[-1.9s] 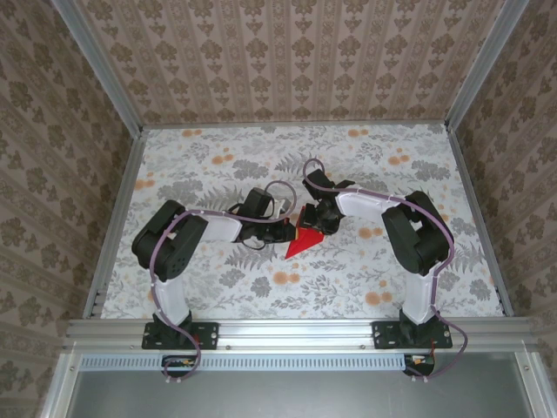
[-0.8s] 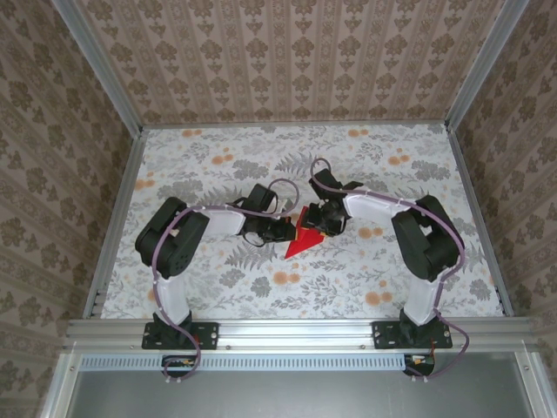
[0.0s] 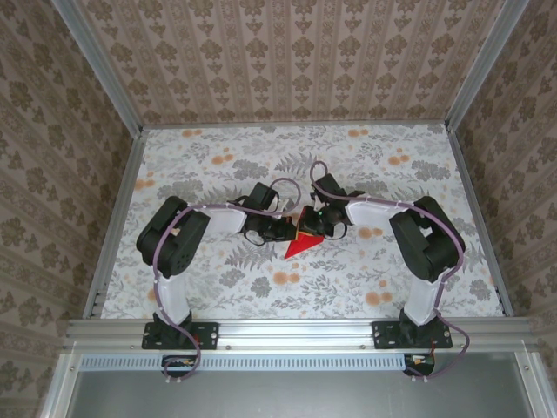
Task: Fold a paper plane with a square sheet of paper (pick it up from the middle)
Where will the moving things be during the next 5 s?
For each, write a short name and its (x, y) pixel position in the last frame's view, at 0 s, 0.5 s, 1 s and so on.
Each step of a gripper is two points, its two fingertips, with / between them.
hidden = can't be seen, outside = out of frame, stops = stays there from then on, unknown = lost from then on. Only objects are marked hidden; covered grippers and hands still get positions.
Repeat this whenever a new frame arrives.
robot's right gripper: (300, 231)/(301, 231) (305, 234)/(306, 234) (305, 234)/(306, 234) (304, 234)/(305, 234) (304, 233)/(305, 233) (303, 231)/(304, 232) (311, 224)/(311, 224) (309, 211)/(310, 212) (305, 223)/(306, 223) (323, 203)/(324, 204) (313, 204)/(314, 205)

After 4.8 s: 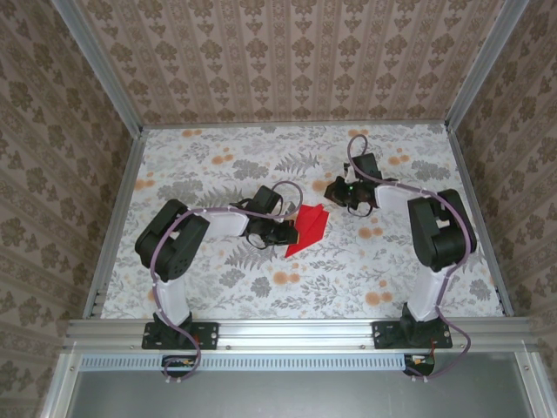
robot's left gripper: (296, 242)/(296, 242) (296, 242)/(296, 242) (296, 238)/(299, 238) (295, 246)/(299, 246) (291, 248)/(296, 247) (290, 249)/(295, 249) (289, 251)/(293, 251) (289, 250)/(292, 250) (298, 239)/(299, 239) (294, 243)/(294, 243) (288, 249)/(288, 249)
robot's right gripper: (325, 196)/(326, 197) (301, 226)/(302, 227) stops

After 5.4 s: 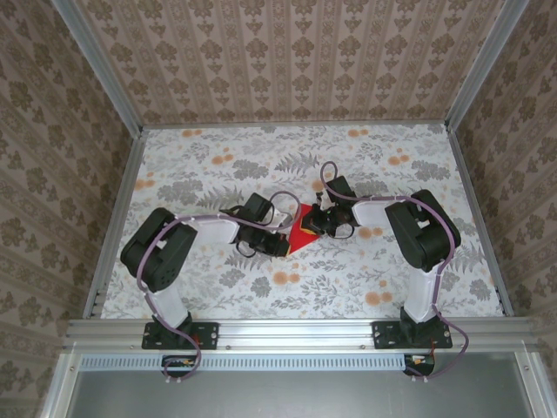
red paper: (305, 226) (305, 226) (305, 226) (305, 226) (305, 226) (307, 225) (308, 225) (308, 225) (307, 224) (300, 217) (289, 202)
robot's left gripper: (287, 253)/(287, 253) (286, 247)/(286, 247) (295, 243)/(295, 244) (292, 249)/(292, 249) (284, 257)/(285, 257) (285, 235)/(291, 236) (285, 233)/(292, 233) (285, 233)/(292, 234) (283, 232)/(290, 232) (261, 224)/(277, 220) (270, 213)/(282, 207)
robot's right gripper: (303, 229)/(303, 230) (303, 229)/(303, 230) (303, 230)/(303, 230) (303, 229)/(303, 230) (302, 229)/(303, 230) (306, 217)/(312, 221) (314, 220)/(323, 225) (309, 221)/(316, 225) (300, 218)/(306, 222) (296, 217)/(297, 218) (283, 199)/(283, 200)

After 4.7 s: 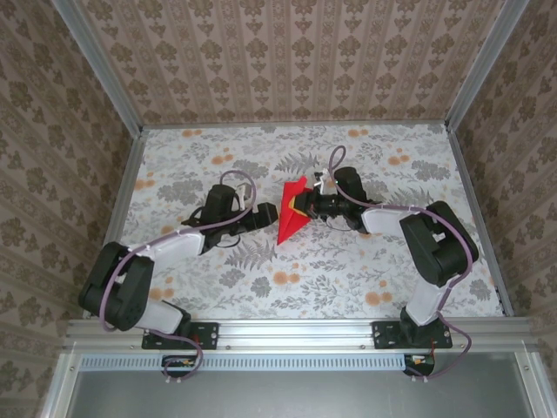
red paper: (293, 206) (285, 200) (283, 201) (253, 214) (245, 219) (253, 219) (260, 219) (267, 220) (275, 221) (283, 223) (285, 219)
robot's left gripper: (258, 219)/(277, 213) (277, 209)/(283, 205) (277, 207)/(278, 206) (250, 208)/(253, 207) (253, 216)/(261, 217) (254, 212)/(273, 207) (204, 219)/(229, 206) (202, 224)/(226, 210) (208, 226)/(232, 213) (232, 228)/(251, 216) (252, 235)/(267, 225)
robot's right gripper: (289, 206)/(290, 207) (281, 198)/(281, 199) (285, 197)/(290, 203) (306, 198)/(321, 206) (320, 212)/(338, 221) (309, 219)/(326, 225) (248, 234)/(262, 234) (261, 240)/(274, 238) (282, 241)/(295, 237) (279, 232)/(291, 233) (285, 230)/(296, 234)

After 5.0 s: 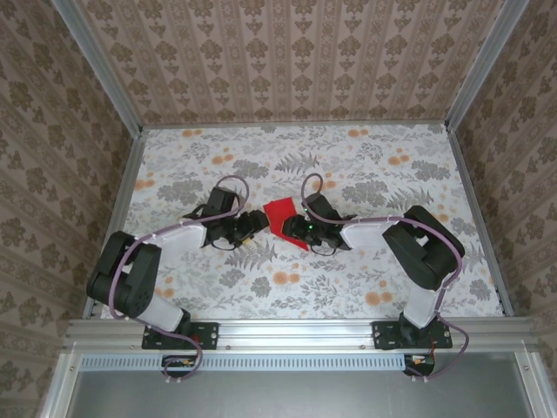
robot's left gripper: (252, 235)/(267, 225) (264, 232)/(276, 224) (273, 228)/(281, 222) (280, 220)/(282, 219) (283, 222)/(283, 222) (283, 220)/(283, 220) (282, 222)/(282, 221) (273, 218)/(278, 212) (250, 217)/(260, 207) (266, 221)/(272, 217) (278, 224)/(282, 222)
robot's right gripper: (285, 230)/(296, 234) (289, 227)/(296, 232) (292, 226)/(298, 232) (293, 227)/(300, 232) (298, 227)/(310, 225) (289, 242)/(300, 232) (291, 233)/(299, 225) (291, 231)/(294, 228) (290, 233)/(291, 233) stops

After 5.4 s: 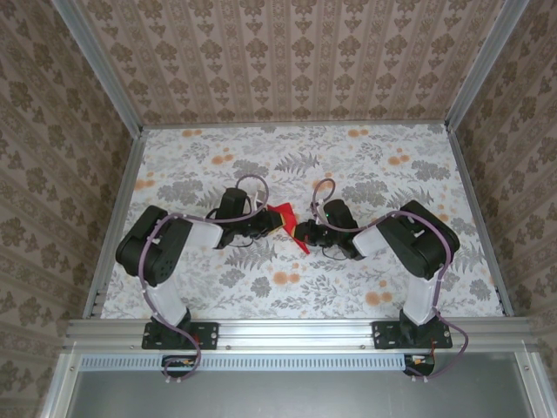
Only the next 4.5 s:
red paper: (286, 222) (290, 223) (294, 223) (297, 224) (300, 226) (302, 228) (302, 228) (301, 228) stops
robot's left gripper: (281, 225)/(284, 222) (285, 225)/(288, 223) (287, 225)/(289, 223) (287, 225)/(289, 224) (288, 225)/(290, 224) (292, 229)/(294, 227) (293, 225)/(296, 224) (294, 224)/(296, 223) (287, 219)/(290, 217) (290, 222)/(293, 220)
robot's right gripper: (293, 233)/(293, 233) (294, 233)/(294, 233) (292, 232)/(294, 233) (295, 236)/(301, 239) (298, 239)/(304, 239) (302, 237)/(309, 235) (300, 241)/(308, 237) (303, 238)/(309, 235) (304, 238)/(304, 238) (295, 241)/(300, 240)

